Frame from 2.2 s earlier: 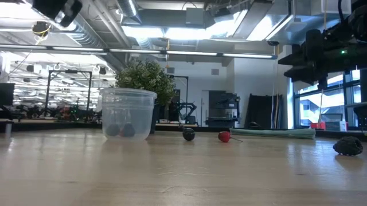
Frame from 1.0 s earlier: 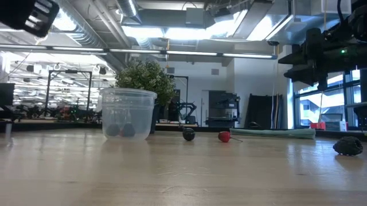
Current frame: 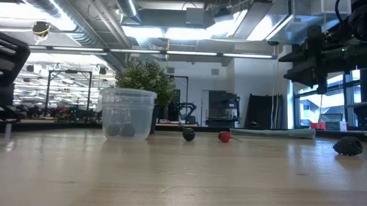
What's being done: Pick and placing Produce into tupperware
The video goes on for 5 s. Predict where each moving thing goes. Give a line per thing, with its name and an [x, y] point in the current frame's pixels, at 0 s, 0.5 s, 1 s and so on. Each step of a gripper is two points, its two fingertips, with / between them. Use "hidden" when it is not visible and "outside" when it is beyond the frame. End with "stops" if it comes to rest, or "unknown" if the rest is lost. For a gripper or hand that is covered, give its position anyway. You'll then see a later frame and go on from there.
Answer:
small red fruit: hidden hidden hidden hidden hidden hidden hidden [59, 91] [89, 106] [120, 122] [141, 132]
robot's left gripper: outside outside outside outside outside outside outside [107, 44]/[107, 44] [136, 58]/[136, 58] [139, 91]/[139, 91] [145, 84]/[144, 82]

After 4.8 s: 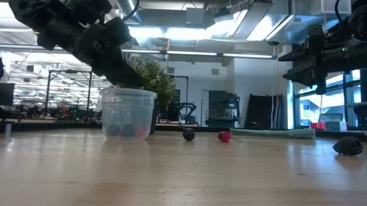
robot's left gripper: [144, 84]/[144, 83] [163, 52]/[159, 42] outside outside [107, 34]/[102, 19] [104, 52]/[99, 39] stops
robot's right gripper: [278, 61]/[282, 77] [278, 61]/[282, 77] [280, 42]/[279, 59] [266, 4]/[263, 22] [233, 51]/[228, 60] [220, 100]/[217, 105] [226, 131]/[217, 130] [227, 140]/[219, 137] [224, 139]/[220, 137] [223, 144]/[219, 142] [220, 146]/[217, 144]

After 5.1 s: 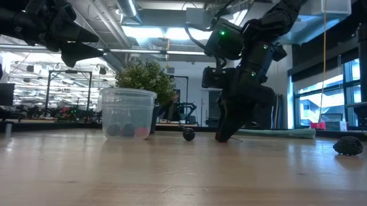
red cherry: [222, 137] [230, 137] [233, 137] [231, 136] [229, 135] [208, 111] [160, 53] [134, 72] [132, 99] [132, 102] [131, 120]
robot's right gripper: [218, 144]/[215, 143] [220, 141]/[218, 141] [221, 142]/[219, 141] [220, 141]/[219, 141] [220, 141]/[219, 141] [200, 124]/[200, 124] [143, 41]/[145, 44] [118, 67]/[121, 70] [117, 94]/[120, 96] [117, 94]/[120, 96] [116, 91]/[121, 96]

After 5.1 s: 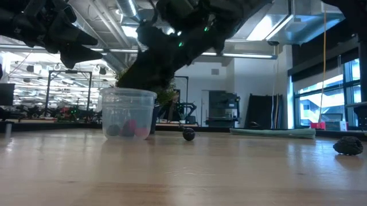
dark cherry: [189, 134] [189, 134] [189, 134] [188, 134] [187, 134] [185, 134] [184, 134] [174, 113] [146, 64] [125, 56] [123, 95]
robot's right gripper: [117, 83]/[122, 89] [168, 49]/[165, 55] [182, 102]/[176, 102] [186, 134]/[179, 131] [190, 137]/[184, 134] [189, 147]/[184, 144] [188, 148]/[186, 146] [179, 127]/[178, 126] [140, 54]/[141, 57] [120, 61]/[122, 63] [118, 90]/[120, 91]

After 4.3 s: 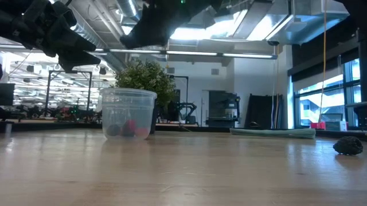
dark cherry: [126, 40] [124, 79] [121, 119] [120, 130] stops
robot's right gripper: [124, 44]/[126, 47] [118, 87]/[120, 88] [118, 90]/[121, 92] [143, 72]/[144, 77] [186, 6]/[186, 19] [279, 25]/[275, 44] outside/[357, 103] outside outside outside outside

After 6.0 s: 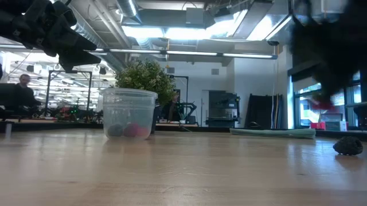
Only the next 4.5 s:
red berry: [321, 103] [191, 24] [135, 66] [132, 111] [131, 117] [131, 120] stops
robot's left gripper: [101, 61]/[97, 49] [104, 52]/[99, 39] [103, 53]/[99, 39] [103, 54]/[98, 40] stops
robot's right gripper: [318, 109]/[314, 112] [181, 21]/[184, 28] [126, 64]/[130, 70] [123, 97]/[129, 102] [131, 62]/[134, 69] [238, 33]/[231, 42] [325, 88]/[307, 94] [352, 136]/[331, 136] [356, 163]/[334, 157] [361, 164]/[344, 160]

